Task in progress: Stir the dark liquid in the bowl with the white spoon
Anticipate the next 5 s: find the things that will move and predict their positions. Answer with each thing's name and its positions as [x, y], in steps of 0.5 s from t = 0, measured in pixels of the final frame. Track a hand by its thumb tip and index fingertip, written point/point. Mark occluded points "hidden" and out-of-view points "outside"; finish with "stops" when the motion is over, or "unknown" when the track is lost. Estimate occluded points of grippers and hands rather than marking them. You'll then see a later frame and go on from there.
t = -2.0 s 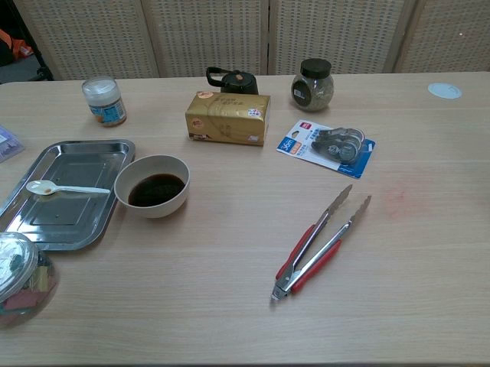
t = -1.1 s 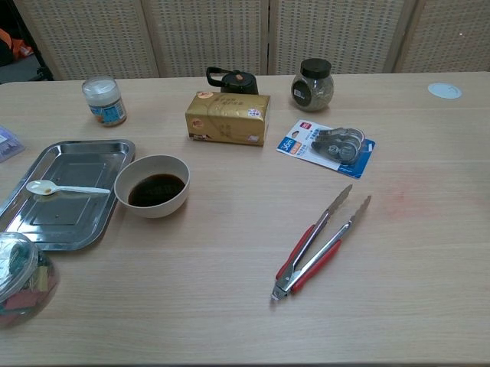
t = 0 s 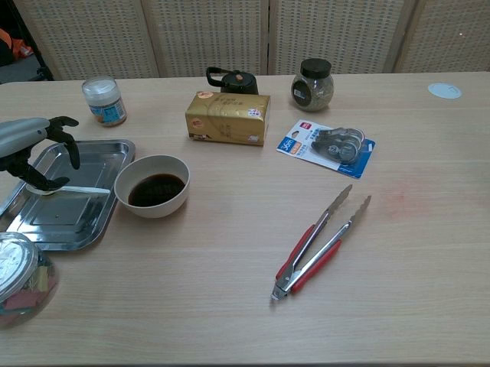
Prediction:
white plastic spoon: [63, 188] [63, 188] [63, 188] [63, 188] [64, 187] [64, 176] [69, 152] [96, 122] [143, 132] [159, 151] [166, 158]
black and silver robot hand: [68, 180]/[77, 167] [79, 183]/[86, 174] [93, 184]/[98, 178] [96, 193]/[102, 185] [98, 196]/[104, 185] [95, 188]/[100, 180] [98, 157]/[102, 149] [103, 106]/[107, 98] [139, 106]/[141, 96] [158, 125]/[161, 117] [166, 134]/[169, 125]

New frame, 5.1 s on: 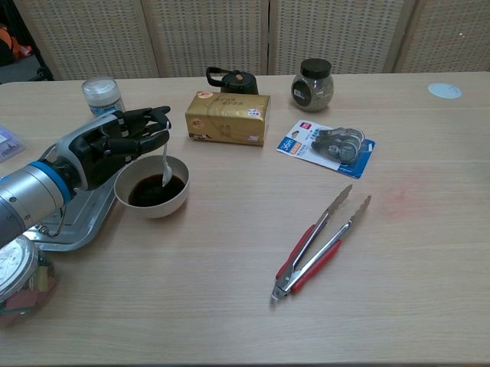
white plastic spoon: [167, 159] [170, 161] [179, 171] [167, 176] [157, 166] [172, 162] [184, 171] [173, 174] [165, 165] [183, 168] [174, 175]
black and silver robot hand: [167, 135]/[169, 126] [171, 137]/[173, 128] [181, 150]/[183, 141] [166, 151]/[168, 142] [155, 141]/[156, 133] [172, 137]/[175, 129] [191, 150]/[193, 142] [174, 155]/[176, 146] [166, 141]/[168, 133] [188, 146]/[190, 137] [175, 155]/[177, 146]

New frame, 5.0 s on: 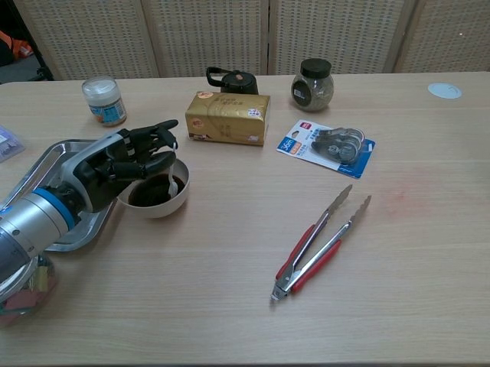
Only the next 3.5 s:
white plastic spoon: [173, 175] [160, 165] [161, 149] [124, 135] [56, 151] [44, 170] [59, 184] [62, 187]
black and silver robot hand: [174, 155]/[176, 147] [159, 140]/[160, 132] [160, 125]/[161, 116] [126, 113]/[128, 104] [71, 139]/[74, 130] [63, 161]/[67, 136] [74, 173]/[79, 123] outside

